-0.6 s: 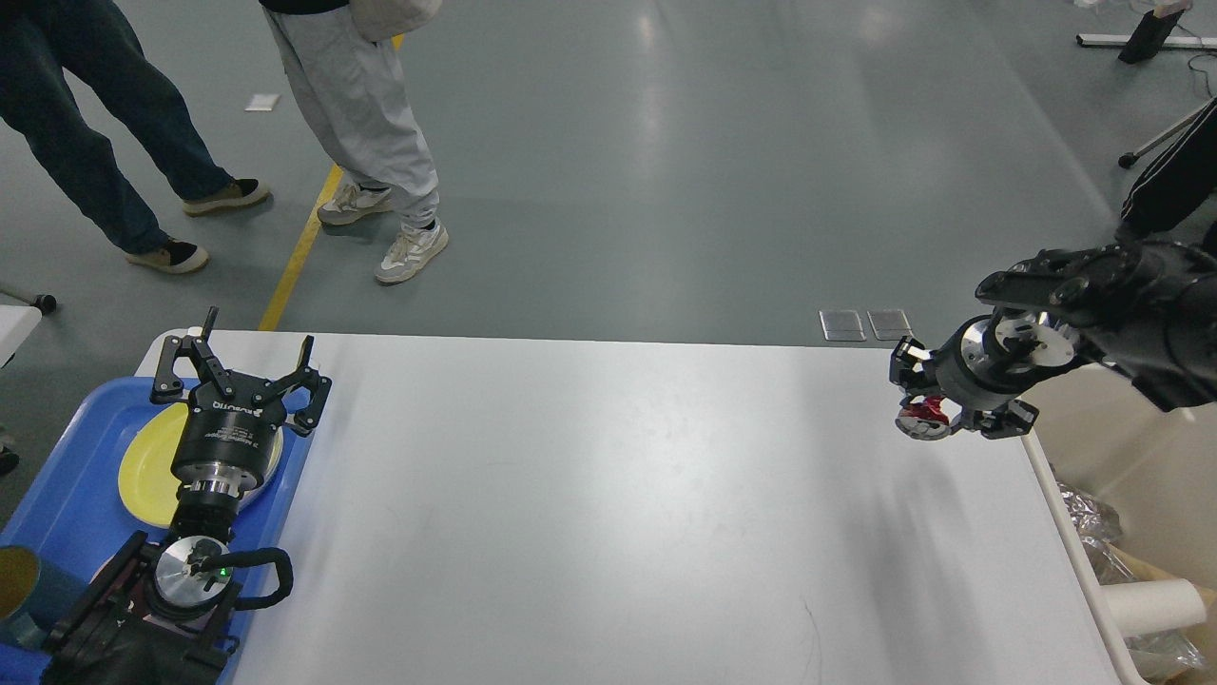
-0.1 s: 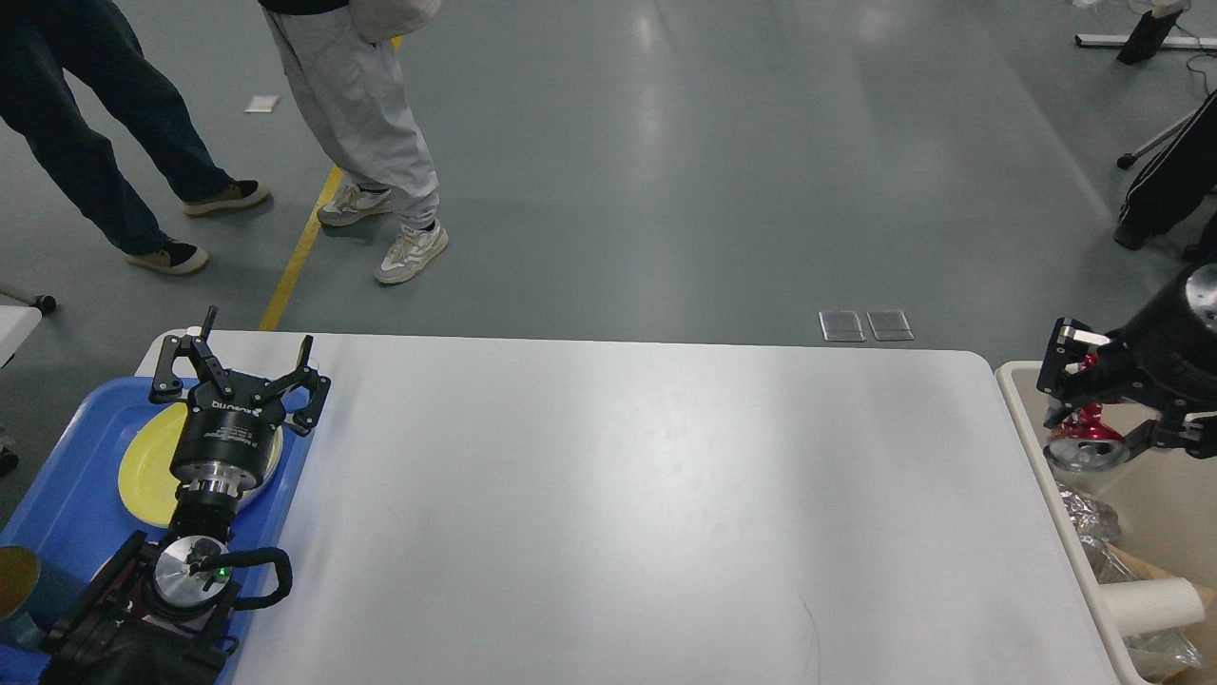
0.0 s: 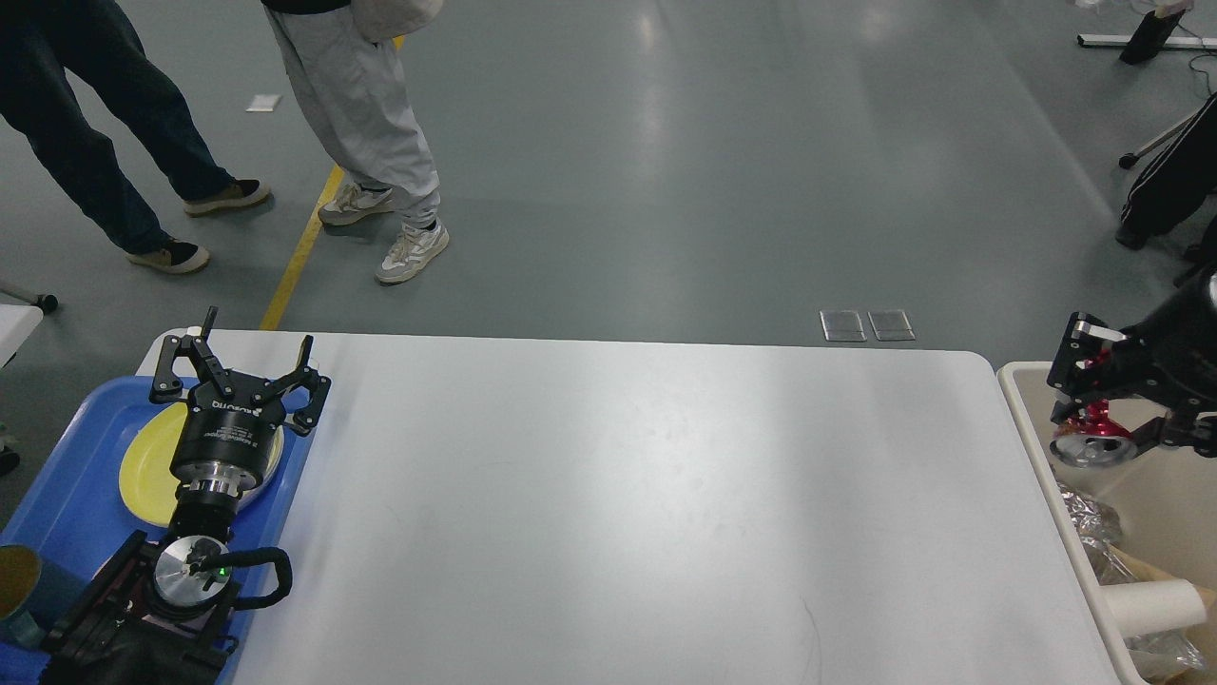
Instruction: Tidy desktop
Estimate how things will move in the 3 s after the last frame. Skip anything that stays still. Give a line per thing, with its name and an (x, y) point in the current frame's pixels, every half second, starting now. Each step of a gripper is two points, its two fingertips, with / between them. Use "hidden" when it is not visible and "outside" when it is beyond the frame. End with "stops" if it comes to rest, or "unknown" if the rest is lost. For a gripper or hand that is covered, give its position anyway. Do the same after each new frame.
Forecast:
crushed red can: (1092, 436) hidden hidden hidden (1161, 644) (1165, 634) (1166, 630)
white paper cup: (1152, 607) (1152, 607) (1150, 605) (1147, 601) (1131, 573) (1118, 559) (1114, 556)
robot's right gripper: (1087, 433)/(1087, 433) outside outside (1158, 584)/outside (1170, 564)/outside (1181, 427)/(1177, 502) (1074, 294)/(1013, 351)

